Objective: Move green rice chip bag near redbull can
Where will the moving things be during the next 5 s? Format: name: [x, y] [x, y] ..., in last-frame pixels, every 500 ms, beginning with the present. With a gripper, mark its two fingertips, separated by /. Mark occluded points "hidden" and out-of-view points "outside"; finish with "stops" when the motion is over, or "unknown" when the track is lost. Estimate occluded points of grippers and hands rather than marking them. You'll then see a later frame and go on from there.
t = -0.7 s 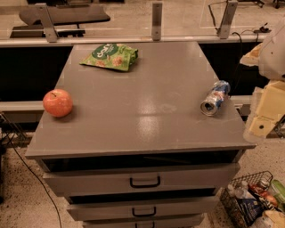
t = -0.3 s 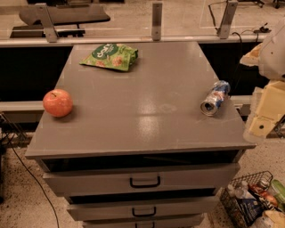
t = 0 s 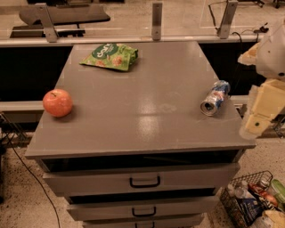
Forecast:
green rice chip bag: [111, 57] [111, 57] [111, 57] [111, 57] [111, 57] [111, 57] [111, 57] [111, 57] [112, 57] [114, 55] [116, 47]
robot gripper: [247, 136]/[244, 126] [209, 113]/[207, 105] [185, 98]/[183, 91] [167, 88]/[165, 82] [149, 82]/[147, 76] [129, 74]/[129, 68] [115, 68]/[116, 61] [108, 64]/[110, 57] [110, 65]/[112, 59] [114, 64]/[116, 58] [118, 53]/[120, 49]

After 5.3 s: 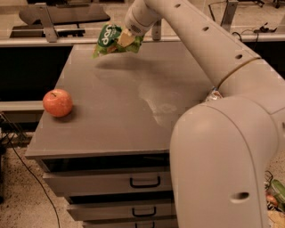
green rice chip bag: [117, 41] [129, 43] [145, 51] [161, 63] [175, 71] [178, 75] [179, 76] stops
robot gripper: [120, 45]/[122, 40] [131, 46]/[133, 42] [147, 54]/[148, 49] [163, 67]/[163, 62] [177, 76]/[177, 71] [181, 81]/[181, 76] [182, 82]/[182, 77] [183, 87]/[182, 79] [183, 87]/[182, 80] [216, 80]/[214, 74] [249, 73]/[246, 69]

